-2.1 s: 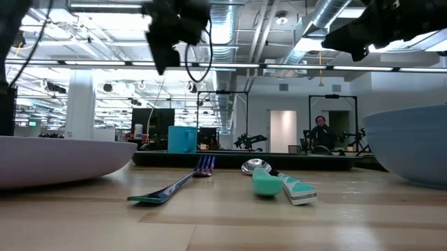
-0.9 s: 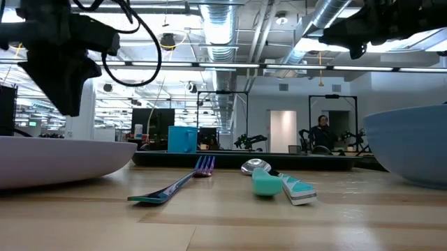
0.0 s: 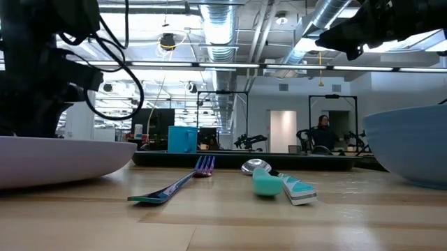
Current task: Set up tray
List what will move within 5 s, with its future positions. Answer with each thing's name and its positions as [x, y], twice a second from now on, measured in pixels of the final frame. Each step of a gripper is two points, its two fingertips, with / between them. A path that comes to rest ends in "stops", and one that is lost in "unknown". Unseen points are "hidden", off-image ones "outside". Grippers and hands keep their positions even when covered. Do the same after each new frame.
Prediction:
pale pink plate: [17, 162] [17, 162] [17, 162] [27, 135] [36, 107] [45, 80] [167, 68] [194, 84] [204, 107] [209, 119] [209, 123]
robot's left gripper: [46, 150]/[35, 153] [39, 152]/[28, 154] [42, 151]/[30, 154] [31, 153]/[30, 153] [17, 139]/[17, 139] [83, 99]/[83, 99] [150, 91]/[150, 91] [159, 98]/[159, 98] [167, 126]/[167, 126] [171, 128]/[171, 128] [170, 130]/[170, 130]
robot's right gripper: [318, 39]/[315, 44] [340, 36]/[331, 42] [339, 34]/[330, 40] stops

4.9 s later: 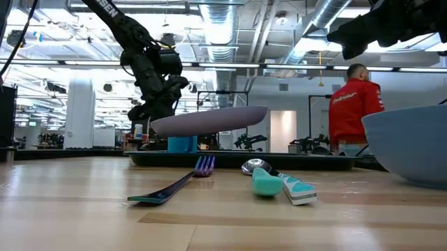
pale pink plate: [210, 121] [207, 128] [204, 130] [204, 133] [204, 140] [202, 149] [204, 146] [206, 145] [211, 150] [214, 153] [214, 153]
robot's left gripper: [171, 129]/[171, 129] [169, 130]/[169, 130] [166, 131]/[166, 131] [167, 132]/[167, 132] [165, 132]/[165, 132] [165, 151]/[165, 151] [168, 147]/[168, 147] [168, 148]/[170, 146] [167, 144]/[174, 140] [176, 98]/[181, 94] [153, 37]/[151, 29]
robot's right gripper: [337, 32]/[328, 38] [337, 32]/[328, 38] [337, 32]/[328, 38] [337, 32]/[328, 38] [337, 32]/[328, 38] [337, 32]/[328, 38] [337, 34]/[329, 39] [337, 34]/[329, 39] [338, 35]/[329, 41] [338, 35]/[329, 41] [322, 45]/[318, 51]

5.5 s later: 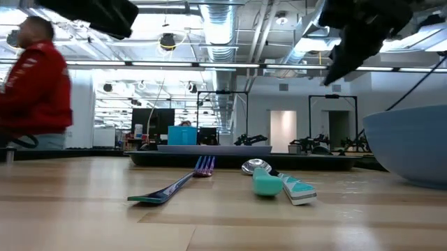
light blue bowl: [437, 145] [437, 145] [437, 145] [437, 144] [436, 140] [435, 138] [429, 145] stops
robot's left gripper: [130, 34]/[114, 27] [142, 11]/[132, 6] [125, 25]/[119, 18] [119, 25]/[112, 17] [119, 26]/[111, 18] stops
robot's right gripper: [331, 81]/[327, 85] [400, 72]/[395, 80] [419, 97]/[415, 104] [434, 124]/[429, 128] [429, 129]/[424, 132] outside/[442, 151] [416, 104]/[412, 109] [406, 119]/[401, 123] [399, 119]/[395, 123] [399, 119]/[393, 123] [411, 143]/[405, 145]

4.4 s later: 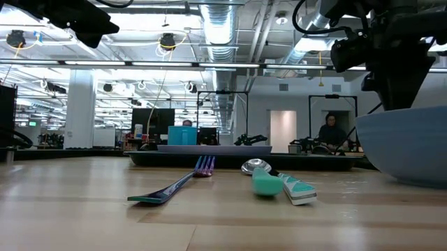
light blue bowl: [429, 145] [427, 145] [419, 132] [363, 77] [271, 74] [237, 110] [227, 129] [218, 131] [214, 133] [215, 137] [215, 139]
robot's right gripper: [400, 119]/[394, 123] [412, 142]/[406, 144] [410, 144]/[410, 144] [335, 92]/[335, 92] [266, 85]/[266, 85] [237, 115]/[237, 115] [232, 133]/[232, 133] [228, 132]/[228, 132] [225, 134]/[225, 134] [228, 134]/[230, 135] [223, 132]/[228, 135]

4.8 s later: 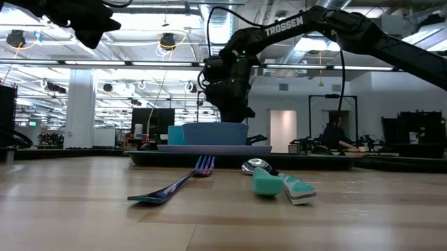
robot's left gripper: [120, 26]/[113, 16] [119, 27]/[112, 18] [119, 27]/[112, 17] [114, 26]/[106, 14] [125, 37]/[117, 26] [125, 38]/[117, 26] [125, 38]/[117, 26] [125, 38]/[117, 26] [120, 34]/[110, 21] stops
robot's right gripper: [223, 133]/[227, 135] [222, 118]/[228, 122] [256, 60]/[259, 68] [323, 67]/[321, 75] [414, 128]/[405, 131] [421, 154]/[410, 153] [440, 181]/[424, 178] [430, 177]/[416, 175] [433, 177]/[420, 176] [394, 150]/[387, 151] [414, 183]/[405, 181]

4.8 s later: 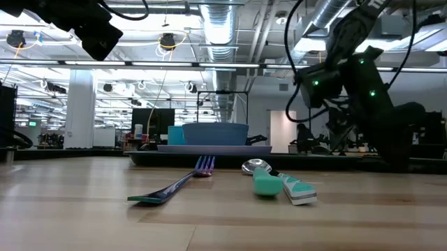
black cloth napkin: [407, 165] [408, 152] [408, 140] [395, 117] [332, 105] [295, 107] [291, 117] [293, 130] [308, 136] [304, 138] [298, 139]
robot's right gripper: [408, 176]/[400, 174] [397, 178]/[393, 178] [420, 163]/[420, 163] [403, 76]/[403, 76] [309, 46]/[309, 46] [301, 84]/[301, 84] [294, 81]/[294, 81] [314, 119]/[314, 119] [317, 123]/[317, 123] [300, 125]/[300, 125] [309, 127]/[309, 127]

